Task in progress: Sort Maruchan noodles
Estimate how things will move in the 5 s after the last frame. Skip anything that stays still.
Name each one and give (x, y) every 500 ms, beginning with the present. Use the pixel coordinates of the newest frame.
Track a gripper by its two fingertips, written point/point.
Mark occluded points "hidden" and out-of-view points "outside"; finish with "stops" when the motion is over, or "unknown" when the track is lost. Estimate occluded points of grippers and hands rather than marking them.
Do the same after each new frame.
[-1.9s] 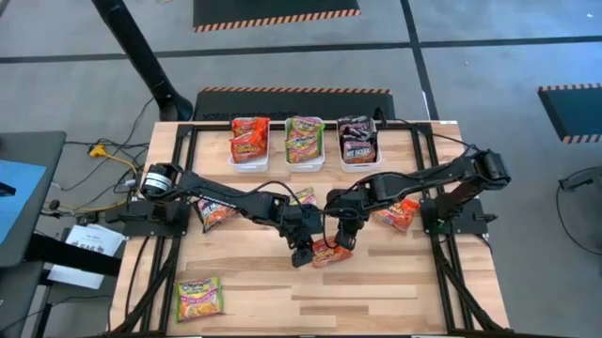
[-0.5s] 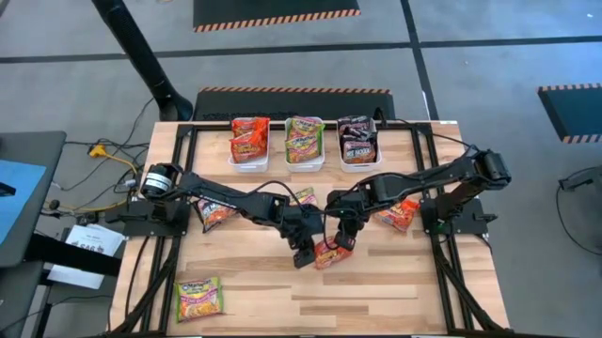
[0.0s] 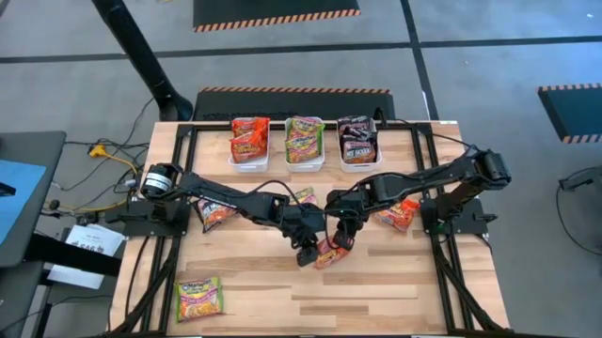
red noodle packet: (331, 252) (331, 253) (331, 253) (331, 254) (330, 256) (323, 248) (303, 211) (272, 160) (250, 141) (251, 144) (251, 146)
robot's left gripper: (319, 241)/(321, 252) (313, 243)/(316, 255) (319, 245)/(323, 256) (320, 245)/(323, 253) (321, 249)/(321, 249) (313, 247)/(313, 247) (296, 214)/(296, 214) (257, 154)/(257, 154) (237, 135)/(237, 135) (244, 139)/(244, 139) (245, 140)/(245, 140)
robot's right gripper: (337, 236)/(337, 236) (337, 236)/(337, 236) (337, 237)/(337, 236) (337, 236)/(337, 236) (336, 237)/(336, 236) (334, 237)/(337, 232) (333, 208)/(336, 204) (340, 187)/(343, 182) (343, 170)/(346, 165) (346, 164)/(350, 160) (349, 167)/(352, 162)

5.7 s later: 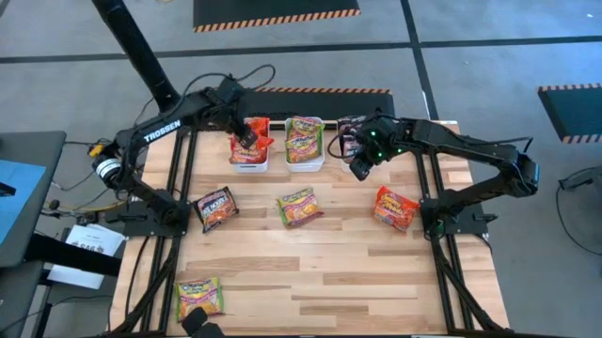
robot's left gripper: (246, 129)/(250, 133) (247, 151)/(250, 155) (242, 159)/(246, 162) (247, 157)/(251, 160) (248, 161)/(252, 164) (254, 140)/(258, 143) (250, 137)/(254, 140) (235, 162)/(238, 166) (232, 175)/(234, 180) (211, 218)/(213, 224) (198, 251)/(200, 258)
robot's right gripper: (349, 163)/(353, 159) (350, 162)/(354, 158) (350, 162)/(353, 158) (349, 162)/(353, 158) (347, 160)/(351, 156) (346, 163)/(350, 157) (333, 162)/(336, 148) (321, 166)/(323, 152) (312, 191)/(312, 177) (308, 207)/(308, 192) (309, 217)/(308, 203)

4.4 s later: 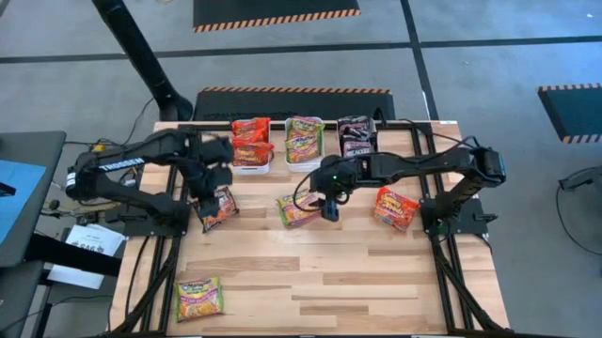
green and pink noodle packet: (199, 299) (199, 299) (199, 299) (199, 299) (199, 299) (198, 301) (201, 295) (216, 278) (237, 261) (257, 250) (273, 248)
robot's left gripper: (216, 210)/(218, 216) (200, 245)/(202, 253) (197, 270)/(199, 278) (195, 282)/(197, 291) (197, 293)/(199, 302) (197, 293)/(199, 302) (199, 296)/(199, 296) (220, 271)/(220, 271) (242, 250)/(242, 250) (254, 251)/(254, 251) (271, 248)/(271, 248)
robot's right gripper: (308, 204)/(309, 190) (308, 216)/(308, 202) (308, 217)/(309, 203) (308, 216)/(309, 202) (308, 216)/(309, 202) (308, 216)/(309, 202) (308, 215)/(309, 201) (308, 215)/(309, 201) (308, 215)/(309, 201) (311, 237)/(314, 226) (310, 243)/(314, 232)

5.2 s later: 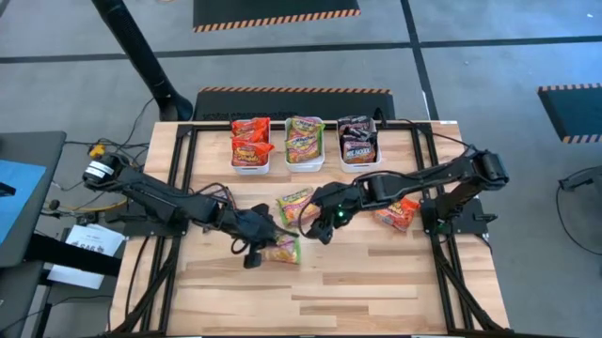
green and pink noodle packet: (279, 248) (293, 239) (299, 231) (299, 223) (299, 202) (303, 175) (307, 153) (306, 151) (305, 147) stops
robot's left gripper: (278, 245)/(278, 245) (291, 234)/(291, 234) (300, 220)/(300, 220) (301, 209)/(301, 209) (305, 185)/(305, 190) (304, 144)/(306, 150) (301, 140)/(302, 145) (299, 138)/(301, 144) (298, 141)/(300, 147) stops
robot's right gripper: (305, 237)/(311, 228) (303, 229)/(309, 221) (302, 227)/(307, 220) (303, 216)/(304, 216) (305, 200)/(305, 199) (311, 167)/(311, 166) (319, 150)/(319, 150) (313, 147)/(313, 146) (317, 145)/(317, 145) (314, 153)/(314, 150) (320, 153)/(321, 146)

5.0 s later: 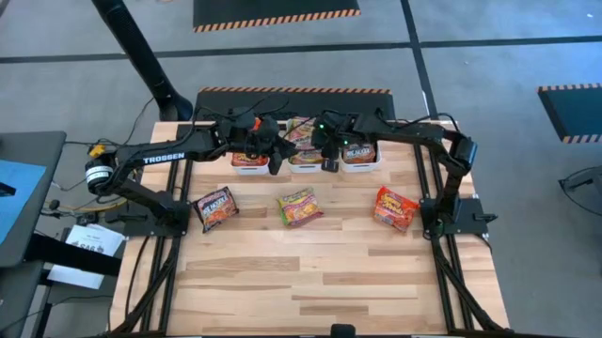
red noodle packet: (396, 208) (396, 208) (396, 208) (396, 208) (396, 208) (396, 208) (396, 208) (397, 207) (375, 197) (354, 187) (338, 168)
robot's left gripper: (296, 145)/(298, 151) (291, 145)/(293, 151) (272, 130)/(274, 136) (267, 146)/(269, 152) (267, 152)/(268, 159) (267, 153)/(268, 160) (266, 152)/(268, 159) (266, 150)/(268, 157) (265, 150)/(267, 156) (264, 148)/(268, 151) (282, 147)/(286, 148)
robot's right gripper: (320, 153)/(321, 146) (333, 155)/(335, 144) (363, 174)/(367, 164) (379, 198)/(384, 188) (397, 212)/(406, 204) (395, 217)/(406, 209) (392, 215)/(404, 208) (393, 215)/(397, 212) (384, 212)/(384, 212) (358, 205)/(358, 205) (343, 175)/(343, 175)

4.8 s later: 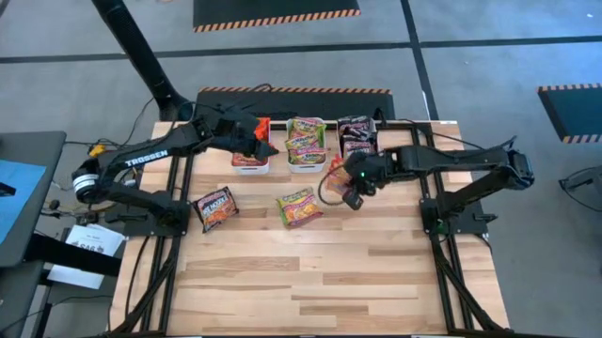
red noodle packet: (341, 176) (332, 156) (311, 143) (307, 141) stops
robot's left gripper: (274, 149)/(278, 151) (285, 146)/(288, 146) (289, 134)/(292, 135) (288, 133)/(292, 134) (288, 135)/(292, 136) (290, 138)/(293, 139) (295, 143)/(296, 144) (297, 143)/(297, 143) (295, 143)/(295, 143) (293, 138)/(296, 140) (291, 141)/(295, 142)
robot's right gripper: (347, 186)/(347, 186) (339, 162)/(339, 162) (326, 148)/(326, 148) (315, 145)/(315, 144) (315, 146)/(315, 146) (310, 153)/(310, 153) stops

